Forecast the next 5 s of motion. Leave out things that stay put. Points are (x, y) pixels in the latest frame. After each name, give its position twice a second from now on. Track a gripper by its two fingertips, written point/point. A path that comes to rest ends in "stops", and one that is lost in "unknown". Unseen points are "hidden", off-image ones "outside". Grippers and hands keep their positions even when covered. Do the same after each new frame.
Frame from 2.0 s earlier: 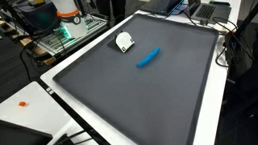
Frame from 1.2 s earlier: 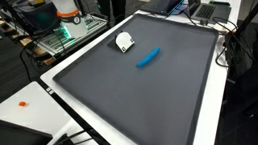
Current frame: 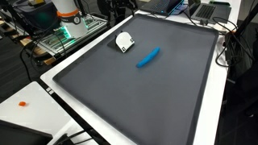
white dough scraper: (125, 42) (125, 42) (125, 42) (125, 42) (125, 42) (125, 42) (126, 41) (127, 42) (127, 42) (129, 39) (134, 30)
gripper: (118, 17)/(133, 16) (119, 26)/(133, 27) (119, 33)/(133, 33) (119, 36)/(133, 36) (121, 36)/(135, 37) (122, 37)/(135, 38) (124, 39)/(135, 41) (128, 42)/(131, 43) (130, 43)/(130, 43) (130, 40)/(131, 40) (134, 31)/(135, 31)

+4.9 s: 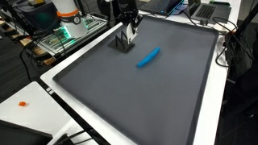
white dough scraper: (132, 32) (140, 24) (145, 25) (149, 26) (154, 28) (156, 31) (159, 34) (161, 37) (161, 41) (162, 45) (161, 46)
gripper: (133, 33)/(134, 33) (140, 24)/(140, 24) (148, 26)/(148, 26) (152, 30)/(152, 30) (152, 31)/(152, 31) (152, 31)/(153, 30) (156, 32)/(156, 32) (159, 40)/(159, 39) (160, 45)/(160, 45) (159, 47)/(159, 47) (159, 49)/(159, 48)

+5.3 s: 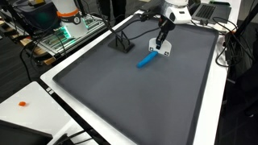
white dough scraper: (160, 47) (159, 47) (158, 48) (158, 44) (159, 41) (159, 39) (157, 43) (156, 46) (156, 48) stops
gripper: (158, 49)/(158, 49) (156, 49)/(156, 49) (156, 49)/(156, 48) (156, 46)/(156, 46) (157, 42)/(158, 41) (157, 41)/(157, 41) (154, 45)/(155, 45) (154, 49)/(154, 48) (154, 50)/(154, 50) stops

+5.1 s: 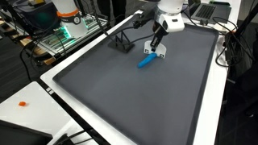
white dough scraper: (155, 50) (156, 47) (158, 45) (158, 43) (157, 45) (155, 47) (154, 49) (153, 52) stops
gripper: (153, 51)/(153, 51) (154, 50)/(154, 49) (154, 47)/(154, 47) (156, 44)/(156, 44) (154, 47)/(155, 46) (152, 50)/(153, 49) (151, 52)/(151, 52) (150, 54)/(151, 53) stops

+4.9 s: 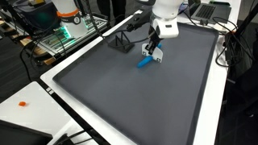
white dough scraper: (152, 53) (154, 50) (153, 49) (150, 52) (147, 55) (146, 57) (146, 57) (148, 55) (150, 52) (150, 44) (145, 39)
gripper: (150, 54)/(150, 54) (151, 52)/(152, 52) (151, 51)/(152, 50) (147, 54)/(147, 53) (144, 57)/(145, 57) (144, 58)/(144, 58) (144, 58)/(144, 58) (144, 58)/(145, 58) (146, 56)/(147, 55) (148, 45)/(148, 45) (144, 36)/(144, 36)

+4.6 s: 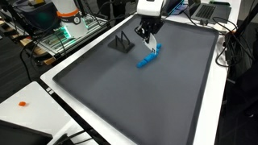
white dough scraper: (150, 42) (144, 38) (138, 36) (132, 39) (128, 41) stops
gripper: (147, 43)/(148, 43) (143, 35)/(144, 34) (137, 34)/(138, 34) (134, 37)/(134, 37) (130, 40)/(130, 40) (128, 41)/(129, 41) (129, 41)/(130, 41) (129, 41)/(130, 42) (130, 42)/(130, 42) (129, 42)/(130, 42) (126, 40)/(134, 41)

